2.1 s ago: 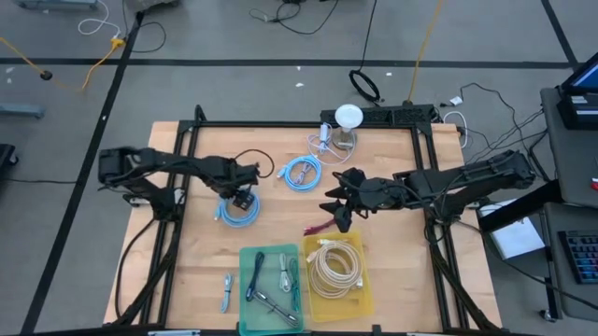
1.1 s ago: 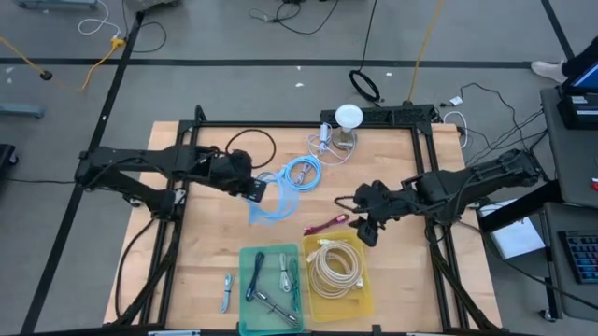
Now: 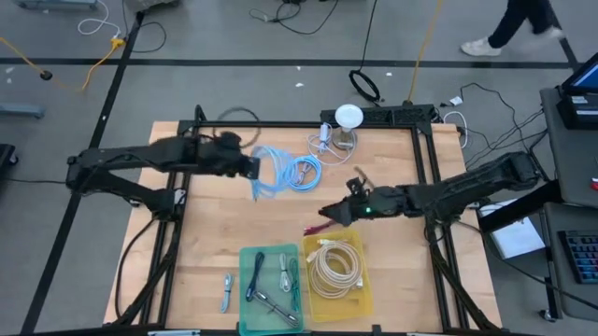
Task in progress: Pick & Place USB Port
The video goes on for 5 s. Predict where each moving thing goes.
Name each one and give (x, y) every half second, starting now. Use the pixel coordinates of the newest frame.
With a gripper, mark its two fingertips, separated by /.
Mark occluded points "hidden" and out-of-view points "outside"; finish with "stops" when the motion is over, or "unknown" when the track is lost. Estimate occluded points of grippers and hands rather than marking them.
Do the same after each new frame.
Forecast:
light blue coiled cable: (271, 171) (276, 174) (282, 178) (287, 181) (291, 184) (295, 186) (298, 187) (297, 186) (298, 186) (298, 188) (294, 189)
robot's left gripper: (256, 166)/(257, 166) (272, 169)/(273, 170) (280, 175)/(281, 176) (271, 167)/(273, 167) (274, 165)/(275, 166) (285, 175)/(286, 176) (281, 179)/(282, 180) (281, 178)/(283, 178) (289, 178)/(291, 178) (285, 188)/(287, 188) (283, 177)/(285, 178)
robot's right gripper: (318, 212)/(322, 209) (325, 181)/(322, 185) (320, 178)/(316, 182) (318, 180)/(316, 184) (319, 178)/(317, 182) (320, 176)/(317, 179) (321, 175)/(317, 179) (320, 178)/(316, 182) (318, 179)/(315, 183) stops

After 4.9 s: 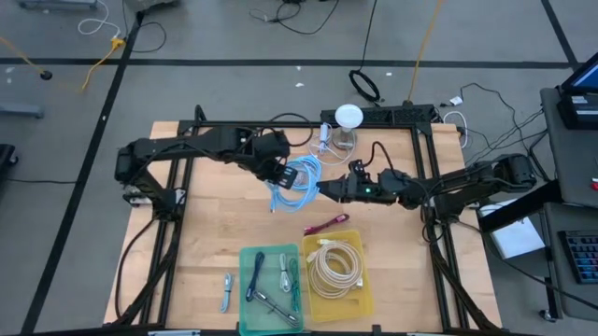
light blue coiled cable: (292, 188) (297, 196) (297, 199) (296, 203) (298, 206) (310, 225) (336, 265) (343, 287) (340, 291) stops
robot's left gripper: (280, 177)/(281, 177) (287, 184)/(289, 185) (286, 186)/(288, 187) (283, 188)/(284, 189) (281, 191)/(285, 194) (233, 156)/(238, 158) (254, 188)/(259, 191) (284, 213)/(288, 216) stops
robot's right gripper: (316, 183)/(315, 188) (317, 185)/(315, 190) (311, 189)/(312, 195) (306, 194)/(306, 197) (306, 198)/(306, 199) (322, 228)/(321, 228) (357, 278)/(357, 278) (351, 289)/(351, 288) (348, 293)/(348, 293) (345, 289)/(347, 285) (345, 275)/(347, 268)

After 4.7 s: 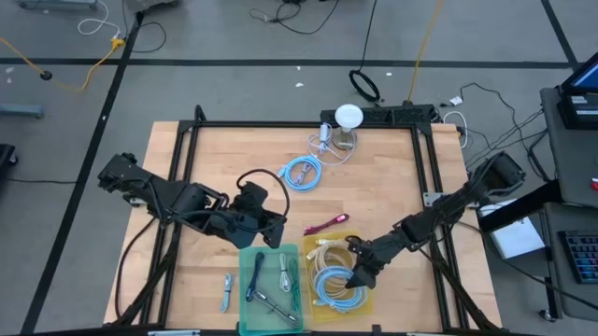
robot's left gripper: (283, 216)/(288, 219) (278, 211)/(283, 215) (267, 170)/(272, 173) (280, 164)/(286, 172) (292, 155)/(302, 167) (289, 154)/(299, 164) (288, 162)/(296, 172) (287, 163)/(296, 173) (299, 173)/(308, 182) (297, 167)/(307, 175) (303, 168)/(309, 173)
robot's right gripper: (345, 288)/(347, 282) (343, 262)/(346, 255) (347, 225)/(344, 222) (343, 209)/(342, 204) (341, 201)/(340, 197) stops

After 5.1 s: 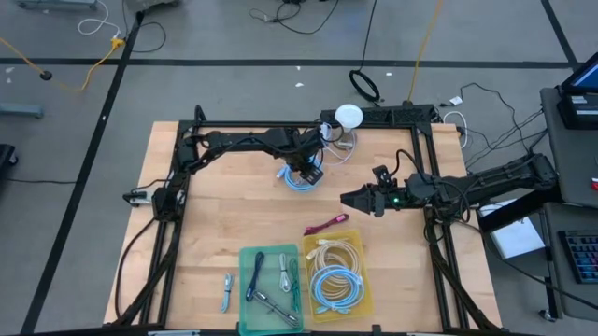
small grey bundled USB cable: hidden hidden hidden (295, 186) (284, 230) hidden hidden hidden (275, 276) stops
robot's left gripper: (304, 168)/(309, 173) (298, 176)/(303, 180) (301, 173)/(302, 174) (289, 177)/(290, 177) (283, 260)/(285, 259) (275, 276)/(277, 276) (268, 274)/(275, 274) (269, 260)/(277, 261) (275, 169)/(281, 173) (286, 166)/(292, 173) (289, 156)/(297, 167)
robot's right gripper: (341, 200)/(340, 196) (341, 200)/(340, 197) (341, 200)/(340, 197) (341, 198)/(340, 195) (343, 209)/(341, 203) (345, 216)/(341, 210) (346, 221)/(342, 214) (347, 223)/(343, 216) (342, 207)/(340, 202) (341, 192)/(342, 189) (341, 189)/(342, 186)

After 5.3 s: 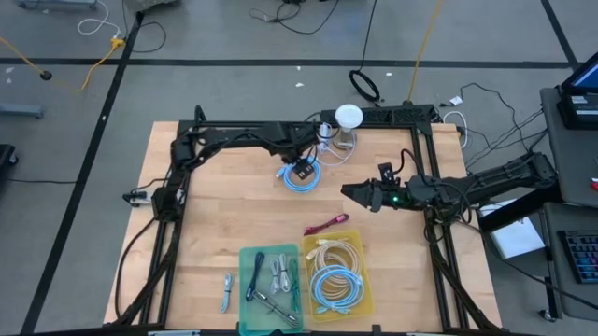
light blue coiled cable: (301, 174) (300, 173) (297, 172) (302, 196) (317, 244) (322, 247) (327, 250) (330, 253) (331, 256) stops
robot's left gripper: (291, 155)/(300, 165) (288, 162)/(296, 172) (287, 172)/(287, 172) (286, 169)/(286, 170) (314, 233)/(314, 233) (323, 238)/(323, 238) (323, 248)/(324, 248) (321, 237)/(321, 238) (324, 241)/(326, 244) (320, 223)/(324, 229) (313, 191)/(317, 198)
robot's right gripper: (341, 189)/(342, 186) (342, 194)/(342, 190) (342, 194)/(342, 190) (342, 194)/(342, 190) (343, 190)/(344, 185) (345, 187)/(345, 183) (345, 187)/(345, 183) (345, 187)/(345, 183) (355, 181)/(353, 177) (356, 203)/(353, 197) (352, 225)/(355, 216)

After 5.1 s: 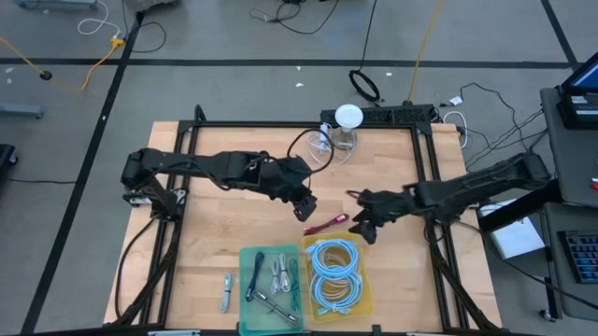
magenta bundled USB cable: (326, 224) (326, 224) (326, 224) (326, 225) (323, 222) (316, 211) (309, 200) (300, 237) (291, 275) (285, 297) (281, 297)
robot's left gripper: (312, 191)/(317, 197) (304, 204)/(309, 211) (295, 216)/(300, 224) (293, 217)/(298, 224) (293, 217)/(299, 224) (293, 216)/(299, 224) (279, 201)/(286, 207) (240, 163)/(249, 165) (241, 167)/(249, 170) (248, 179)/(256, 181) (250, 186)/(258, 187)
robot's right gripper: (349, 229)/(353, 221) (335, 221)/(334, 208) (330, 226)/(327, 213) (334, 232)/(331, 219) (335, 230)/(334, 224) (335, 217)/(335, 217) (320, 203)/(320, 203) (317, 233)/(317, 233) (301, 251)/(301, 251) (285, 287)/(285, 287) (286, 286)/(286, 286)

